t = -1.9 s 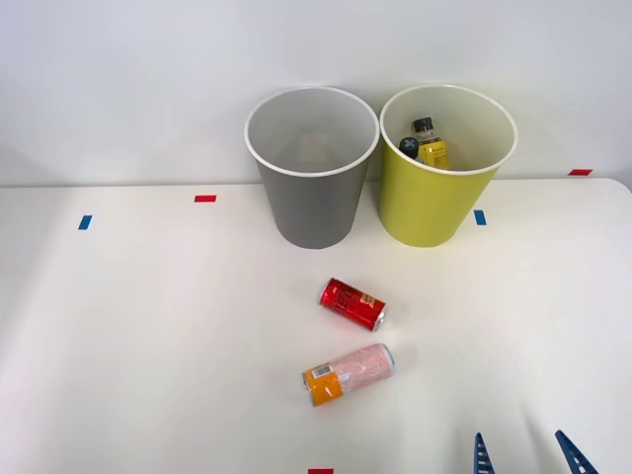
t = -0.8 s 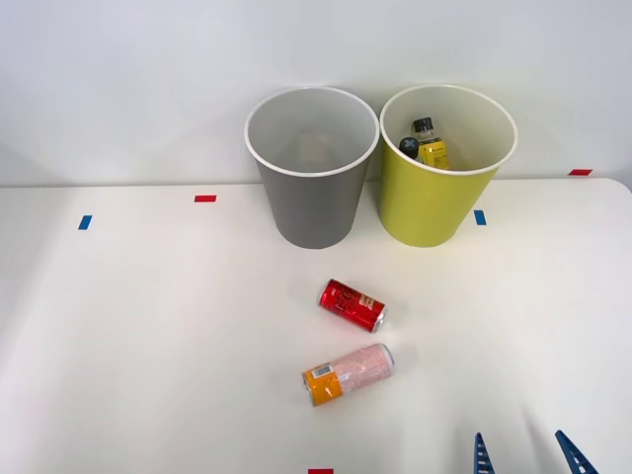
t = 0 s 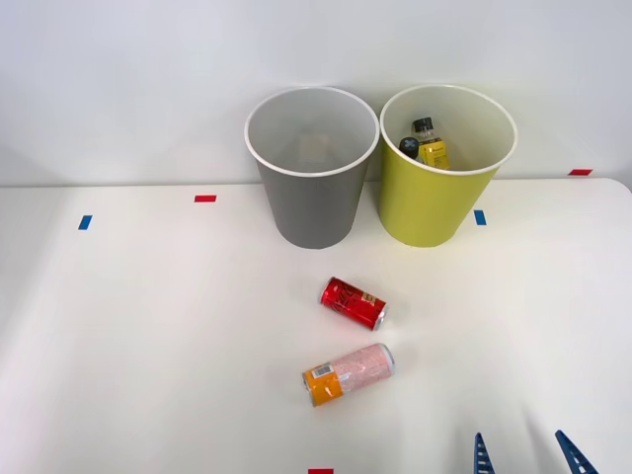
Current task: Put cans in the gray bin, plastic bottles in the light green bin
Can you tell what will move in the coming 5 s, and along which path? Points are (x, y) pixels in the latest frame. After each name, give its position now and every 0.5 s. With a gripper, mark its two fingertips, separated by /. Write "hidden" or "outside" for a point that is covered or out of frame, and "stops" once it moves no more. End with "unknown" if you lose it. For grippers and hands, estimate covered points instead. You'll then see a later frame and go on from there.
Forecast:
robot's right gripper: (482, 438)/(557, 437) (483, 438)/(557, 437) (475, 452)/(544, 450) (462, 426)/(528, 412) (428, 402)/(488, 377) (383, 384)/(435, 342) (381, 392)/(408, 326) (407, 398)/(410, 326) (395, 404)/(389, 332) (376, 407)/(363, 338) (377, 424)/(354, 354)

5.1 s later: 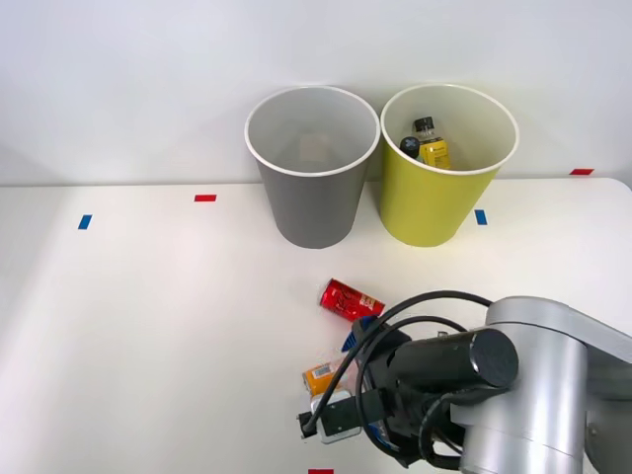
orange and pink can: (349, 374) (349, 374) (349, 374) (349, 374) (349, 374) (348, 372) (331, 351) (295, 306) (270, 253) (262, 186) (266, 126)
robot's right gripper: (370, 422)/(348, 353) (352, 418)/(331, 353) (344, 411)/(325, 348) (346, 412)/(327, 351) (343, 412)/(327, 355) (339, 381)/(336, 370) (319, 352)/(319, 351) (286, 305)/(286, 304) (252, 251)/(253, 250) (241, 177)/(242, 176) (247, 114)/(248, 114)

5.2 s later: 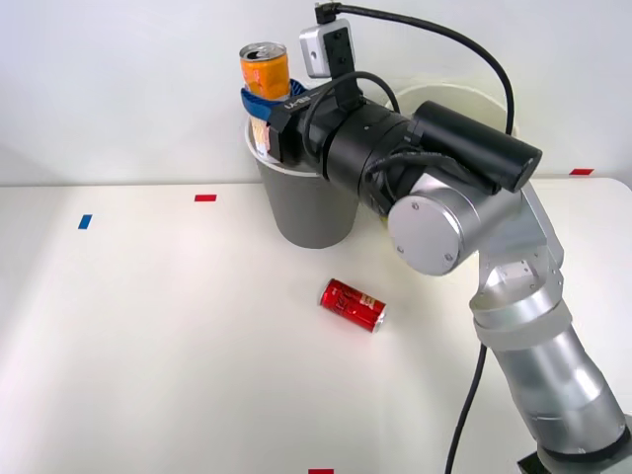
orange and pink can: (270, 103) (282, 82) (287, 78) hidden hidden hidden hidden hidden hidden hidden hidden
robot's right gripper: (255, 88)/(256, 88) (271, 68)/(272, 68) (278, 64)/(279, 64) (257, 65)/(297, 53) (263, 67)/(327, 44) (326, 132)/(391, 103) (379, 220)/(443, 197) (460, 259)/(527, 256) (484, 283)/(556, 282) (466, 299)/(534, 299) (448, 349)/(517, 338)

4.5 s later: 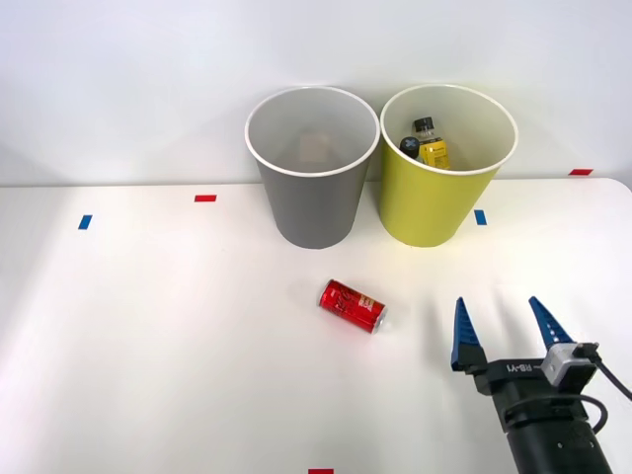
robot's right gripper: (464, 301)/(531, 301) (447, 354)/(516, 341) (450, 406)/(523, 392) (454, 448)/(531, 437) (452, 455)/(530, 444) stops

